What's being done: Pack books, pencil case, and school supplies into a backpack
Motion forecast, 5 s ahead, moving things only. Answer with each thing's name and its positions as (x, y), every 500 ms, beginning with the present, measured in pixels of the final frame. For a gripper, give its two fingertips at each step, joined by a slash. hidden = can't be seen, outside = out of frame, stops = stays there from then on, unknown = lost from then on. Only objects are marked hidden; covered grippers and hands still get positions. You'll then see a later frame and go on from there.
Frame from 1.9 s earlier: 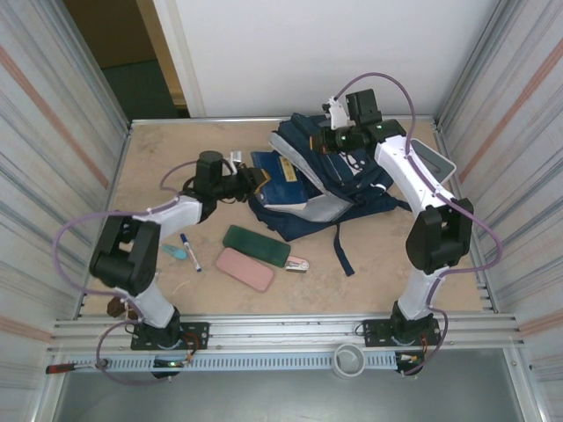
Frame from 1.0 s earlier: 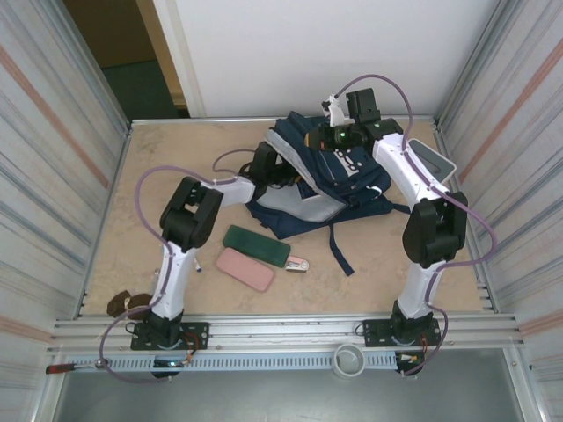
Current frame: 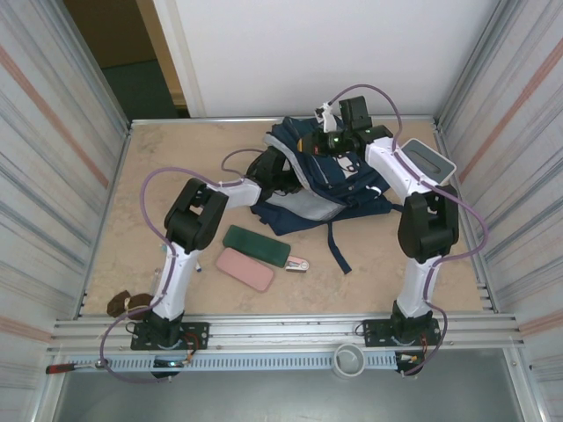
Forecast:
navy blue backpack: (321, 177) (320, 177) (314, 177) (308, 178) (305, 177) (303, 176) (301, 177) (306, 176) (300, 168) stops
robot's left gripper: (313, 178)/(319, 174) (278, 194)/(286, 188) (220, 193)/(232, 185) (231, 198)/(243, 190) (263, 200)/(274, 195) (325, 222)/(336, 225) (244, 173)/(260, 171) (264, 184)/(279, 181) (298, 205)/(315, 212) (271, 181)/(279, 201) (271, 200)/(272, 220)
robot's right gripper: (324, 150)/(324, 150) (322, 152)/(322, 152) (319, 174)/(326, 172) (368, 206)/(386, 208) (369, 192)/(387, 196) (359, 151)/(377, 154) (352, 205)/(374, 206) (361, 213)/(382, 217) (368, 165)/(386, 171) (381, 181)/(407, 187) (403, 200)/(440, 207)

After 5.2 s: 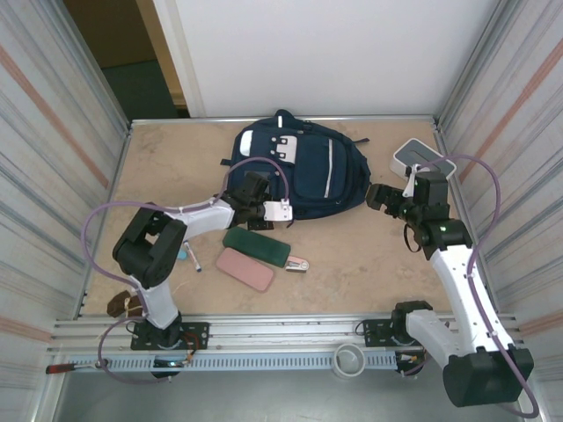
robot's left gripper: (272, 203)/(273, 219) (275, 207)/(275, 210) (281, 203)/(282, 205) (283, 200)/(283, 201) (283, 200)/(283, 201) (283, 200)/(283, 201) (282, 200)/(283, 201) (278, 198)/(279, 200) (275, 194)/(276, 201) (308, 197)/(309, 215) (310, 202)/(310, 205)
robot's right gripper: (406, 202)/(443, 209) (399, 207)/(435, 212) (376, 211)/(403, 210) (348, 218)/(367, 212) (335, 217)/(350, 212) (335, 207)/(345, 205) (341, 206)/(342, 206) (361, 209)/(362, 209) stops

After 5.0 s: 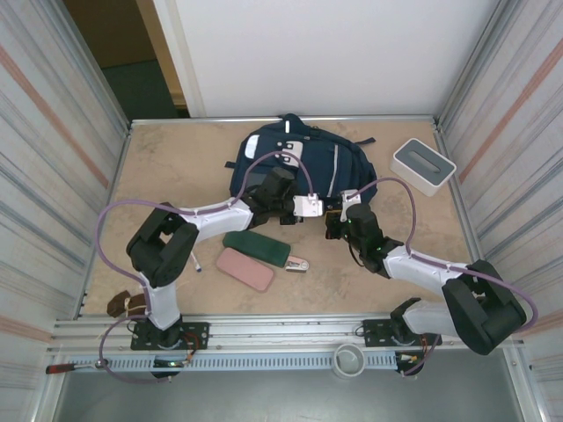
navy blue backpack: (301, 167) (295, 167) (290, 168) (287, 168) (282, 168) (280, 168) (279, 170) (277, 171) (275, 173) (274, 174) (273, 178)
robot's left gripper: (310, 202)/(310, 205) (289, 197)/(289, 200) (297, 198)/(298, 214) (308, 204)/(308, 205) (288, 199)/(288, 199) (296, 198)/(299, 213) (308, 204)/(308, 205) (282, 198)/(282, 198) (295, 193)/(298, 207) (310, 204)/(311, 212) (294, 203)/(294, 204)
robot's right gripper: (361, 211)/(361, 211) (376, 214)/(376, 214) (361, 209)/(361, 209) (360, 207)/(360, 207) (367, 208)/(367, 208) (356, 204)/(356, 204) (355, 205)/(355, 205) (363, 204)/(363, 204) (356, 205)/(356, 205) (354, 203)/(354, 203) (359, 201)/(359, 201)

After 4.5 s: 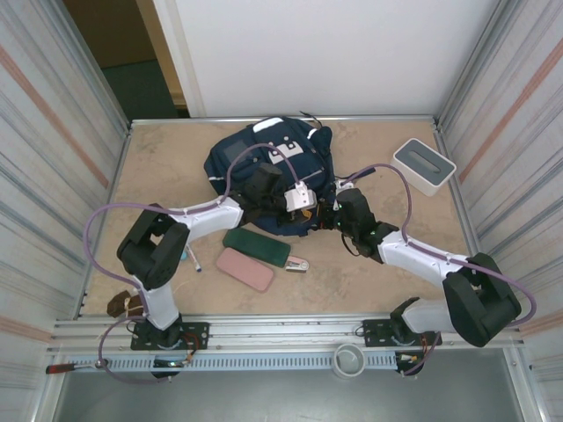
navy blue backpack: (274, 174) (273, 178) (272, 182) (269, 184) (267, 185) (265, 187) (264, 188) (266, 188) (276, 185) stops
robot's left gripper: (310, 203)/(311, 212) (295, 203)/(295, 205) (277, 197)/(279, 202) (302, 196)/(306, 212) (303, 201)/(303, 202) (278, 204)/(279, 205) (290, 203)/(294, 219) (300, 209)/(301, 210) (286, 203)/(286, 205) (285, 204)/(286, 205) (288, 208)/(288, 209)
robot's right gripper: (354, 203)/(354, 203) (358, 201)/(358, 201) (355, 201)/(355, 201) (348, 198)/(348, 198) (349, 198)/(349, 198) (347, 197)/(347, 197) (344, 199)/(344, 199) (347, 201)/(347, 201) (356, 194)/(356, 194) (362, 198)/(380, 199) (367, 179)/(391, 192)

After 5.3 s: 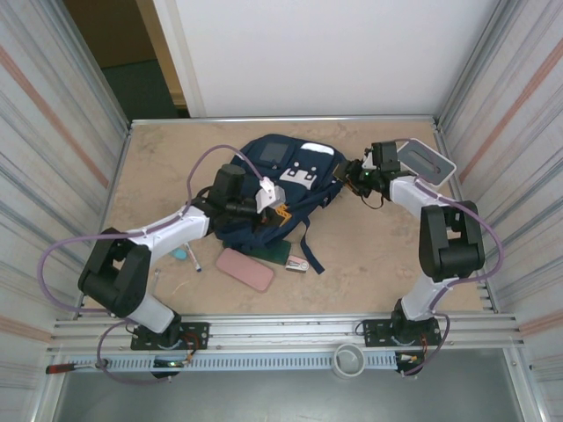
navy blue backpack: (274, 187) (290, 177) stops
robot's left gripper: (291, 213)/(291, 214) (288, 195)/(289, 197) (260, 189)/(262, 192) (239, 184)/(254, 192) (267, 185)/(286, 191) (284, 200)/(300, 206) (285, 200)/(301, 207) (288, 199)/(299, 204) (291, 199)/(297, 202) (292, 200)/(293, 201) (291, 198)/(292, 199)
robot's right gripper: (362, 180)/(373, 187) (385, 184)/(385, 184) (368, 206)/(368, 206) (347, 216)/(357, 218) (351, 205)/(357, 206) (342, 218)/(344, 219) stops

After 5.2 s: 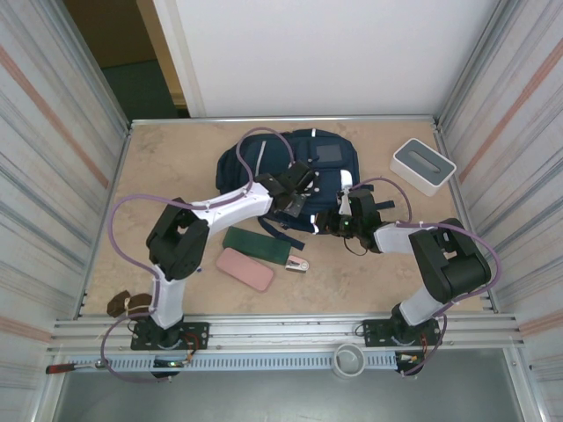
robot's left gripper: (288, 197)/(289, 197) (279, 194)/(280, 194) (278, 189)/(279, 190) (285, 190)/(286, 191) (278, 191)/(278, 192) (260, 183)/(261, 183) (278, 187)/(279, 187) (284, 187)/(284, 187) (281, 188)/(282, 188) (266, 179)/(266, 180) (271, 176)/(272, 177)
robot's right gripper: (342, 219)/(346, 220) (343, 218)/(347, 220) (357, 212)/(368, 216) (355, 202)/(370, 211) (364, 205)/(364, 205) (360, 196)/(360, 196) (360, 186)/(366, 187) (357, 211)/(375, 220) (364, 206)/(366, 206) stops

